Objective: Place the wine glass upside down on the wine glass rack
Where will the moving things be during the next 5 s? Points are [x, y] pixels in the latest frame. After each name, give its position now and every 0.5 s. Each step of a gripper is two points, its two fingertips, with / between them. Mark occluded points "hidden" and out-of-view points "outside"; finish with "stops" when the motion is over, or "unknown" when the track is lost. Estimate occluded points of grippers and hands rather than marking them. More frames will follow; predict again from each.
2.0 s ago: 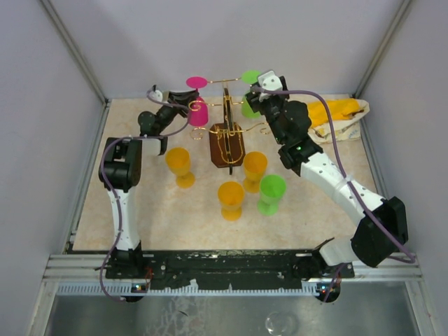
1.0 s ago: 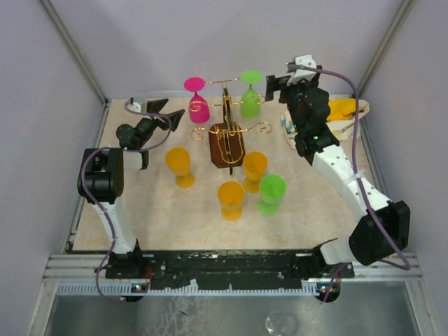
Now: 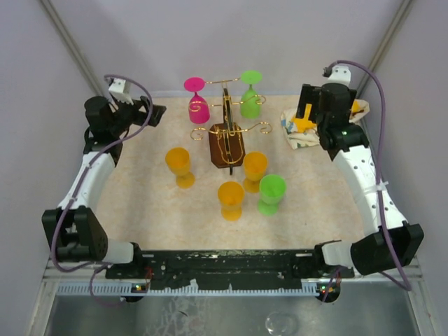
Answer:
orange wine glass: [180, 167] [180, 167] [180, 167] [180, 166] [179, 165] [179, 164] [171, 132] [158, 81] [190, 62] [203, 67] [213, 73]
robot's left gripper: [145, 102]/[165, 107] [143, 138]/[163, 142] [150, 161]/[169, 164] [153, 154]/[172, 156] [161, 155]/[171, 155] [167, 153]/[167, 153] [152, 132]/[152, 132] [126, 71]/[126, 71] [172, 65]/[172, 65] [196, 84]/[196, 84] [199, 88]/[199, 88]
robot's right gripper: [305, 104]/[334, 108] [295, 102]/[323, 106] [295, 105]/[323, 110] [296, 105]/[324, 109] [299, 106]/[327, 110] [301, 106]/[329, 110] [300, 104]/[329, 107] [271, 77]/[292, 82] [232, 72]/[244, 78] [225, 59]/[232, 66] [224, 55]/[227, 62]

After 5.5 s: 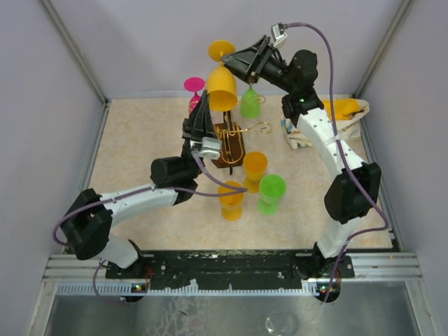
orange wine glass: [222, 79] [224, 75] [225, 76] [227, 75] [229, 65] [260, 81] [300, 104] [301, 136] [286, 126] [275, 127] [269, 120]
robot's left gripper: [209, 91]/[209, 91] [213, 90]/[213, 90] [215, 92]/[215, 92] [217, 93]/[217, 93] [200, 94]/[227, 103] [184, 86]/[217, 93] [187, 67]/[216, 80] [160, 64]/[187, 73] [167, 77]/[190, 87] [164, 76]/[187, 86] [162, 72]/[186, 81]
robot's right gripper: [220, 59]/[222, 65] [221, 59]/[222, 62] [219, 60]/[220, 63] [220, 57]/[220, 58] [221, 46]/[221, 46] [254, 44]/[255, 44] [311, 71]/[312, 71] [299, 117]/[300, 117] [285, 110]/[286, 110] [274, 112]/[274, 112] [268, 107]/[269, 106]

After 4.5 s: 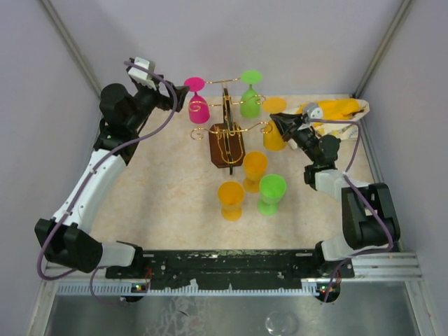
orange wine glass: [274, 127] [269, 120] [263, 121] [259, 120] [255, 117] [259, 117] [261, 119] [263, 121] [259, 122] stops
robot's right gripper: [273, 112]/[274, 112] [268, 106]/[268, 106] [260, 107]/[260, 107] [256, 108]/[256, 108] [253, 104]/[253, 103] [258, 102]/[259, 102] [261, 105]/[261, 105] [262, 107]/[263, 107] [256, 109]/[257, 109] [255, 115]/[263, 110] [262, 116]/[272, 110]

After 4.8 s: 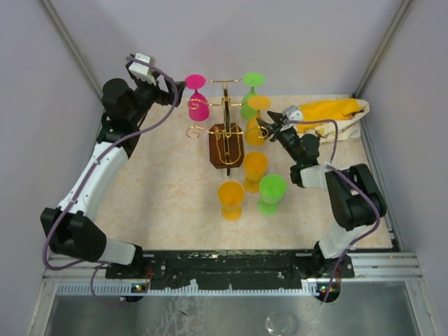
orange wine glass: [231, 200] [231, 200] [231, 200] [231, 200] [231, 200] [232, 199] [234, 195] [238, 192] [244, 169] [248, 109] [233, 79]
robot's left gripper: [160, 72]/[184, 81] [159, 73]/[183, 81] [178, 98]/[197, 113] [212, 144]/[224, 164] [223, 168]/[234, 187] [224, 171]/[233, 183] [230, 179]/[230, 179] [236, 178]/[236, 178] [236, 152]/[236, 152] [231, 92]/[231, 92] [213, 75]/[213, 75]
robot's right gripper: [257, 117]/[267, 111] [275, 118]/[288, 113] [292, 112]/[315, 110] [297, 119]/[321, 120] [298, 125]/[322, 126] [301, 123]/[325, 123] [302, 121]/[326, 122] [302, 122]/[326, 122] [299, 120]/[324, 120] [312, 98]/[340, 101] [297, 82]/[322, 84]

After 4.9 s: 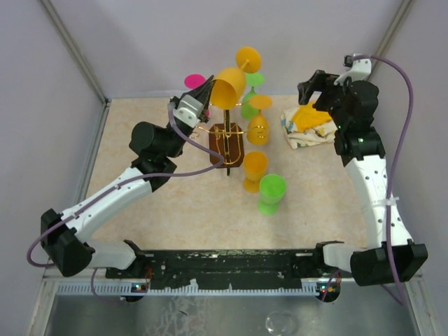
orange wine glass: [234, 81] [229, 71] [231, 75] [234, 82] [236, 85] [238, 87] [238, 82] [239, 79] [223, 94] [218, 102] [214, 107]
robot's left gripper: [214, 76]/[214, 76] [206, 69]/[206, 69] [209, 75]/[209, 75] [211, 79]/[211, 79] [211, 80]/[211, 80] [217, 84]/[217, 84] [203, 80]/[230, 99] [200, 88]/[225, 110] [219, 71]/[238, 96] [227, 86]/[238, 106] [227, 89]/[234, 100]
robot's right gripper: [300, 84]/[325, 87] [284, 80]/[303, 81] [280, 73]/[292, 73] [268, 81]/[282, 73] [263, 81]/[278, 71] [260, 78]/[266, 74] [265, 73]/[265, 73] [272, 68]/[272, 67] [253, 73]/[254, 72] [239, 82]/[239, 81] [241, 80]/[242, 80]

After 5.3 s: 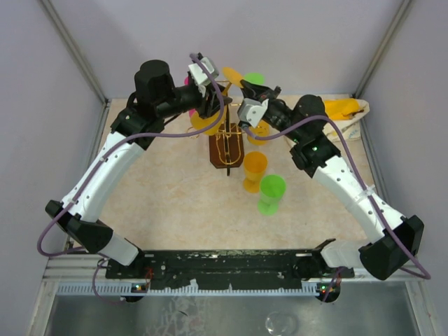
orange wine glass: [214, 107] [213, 107] [210, 104] [207, 101] [194, 100] [179, 116] [180, 131] [187, 134] [193, 131] [197, 126] [199, 125]
robot's left gripper: [227, 90]/[232, 100] [228, 90]/[230, 95] [228, 91]/[230, 94] [228, 90]/[230, 93] [193, 75]/[195, 77] [168, 90]/[170, 91] [184, 122]/[185, 124] [188, 119]/[190, 121] [195, 119]/[196, 120] [199, 117]/[200, 118] [201, 112]/[202, 113]
robot's right gripper: [240, 82]/[240, 81] [239, 82]/[239, 81] [239, 83]/[239, 82] [238, 83]/[243, 74] [246, 90]/[260, 73] [256, 91]/[275, 75] [256, 91]/[279, 75] [256, 93]/[279, 76] stops

